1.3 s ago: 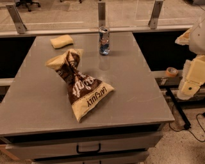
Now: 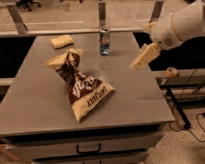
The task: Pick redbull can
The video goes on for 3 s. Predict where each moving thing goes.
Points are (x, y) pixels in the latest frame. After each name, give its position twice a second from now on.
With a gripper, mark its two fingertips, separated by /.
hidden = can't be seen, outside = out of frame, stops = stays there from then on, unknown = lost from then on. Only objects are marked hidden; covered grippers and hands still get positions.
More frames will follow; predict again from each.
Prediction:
robot gripper: (132, 68)/(143, 28) (125, 65)/(140, 30) (118, 63)/(137, 32) (110, 59)/(133, 33) (101, 51)/(124, 33) (97, 45)/(115, 32) (96, 41)/(109, 32)

